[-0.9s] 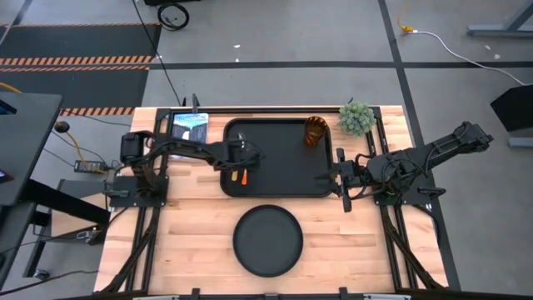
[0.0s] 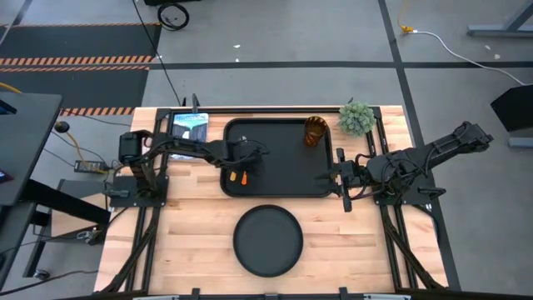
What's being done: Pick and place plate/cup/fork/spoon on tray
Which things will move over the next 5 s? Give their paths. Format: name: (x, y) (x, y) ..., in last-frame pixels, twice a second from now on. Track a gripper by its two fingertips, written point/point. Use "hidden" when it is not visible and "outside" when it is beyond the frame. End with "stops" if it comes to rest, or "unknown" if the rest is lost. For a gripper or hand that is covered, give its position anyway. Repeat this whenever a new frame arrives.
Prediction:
black round plate: (267, 241) (267, 241) (267, 241) (267, 241) (272, 235) (283, 220) (289, 179) (284, 168) (284, 163) stops
robot's left gripper: (244, 167)/(251, 169) (253, 199)/(259, 203) (246, 205)/(251, 211) (247, 211)/(252, 217) (248, 213)/(250, 215) (255, 205)/(256, 205) (260, 166)/(260, 166) (258, 155)/(258, 155) (257, 149)/(258, 150) (254, 150)/(259, 152) (256, 159)/(258, 162)

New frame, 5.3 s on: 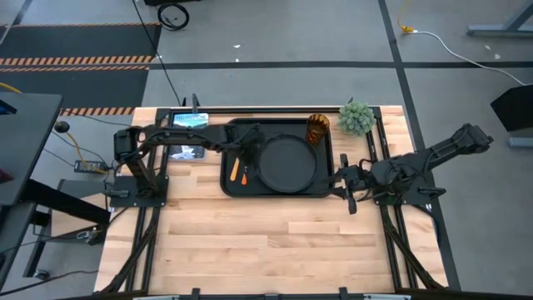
robot's left gripper: (256, 155)/(257, 159) (263, 162)/(263, 162) (252, 177)/(252, 178) (232, 184)/(232, 184) (210, 184)/(210, 185) (207, 187)/(206, 188) (191, 195)/(190, 195) (194, 203)/(193, 204) stops
robot's right gripper: (321, 190)/(320, 183) (323, 185)/(322, 179) (328, 184)/(328, 178) (329, 172)/(330, 167) stops

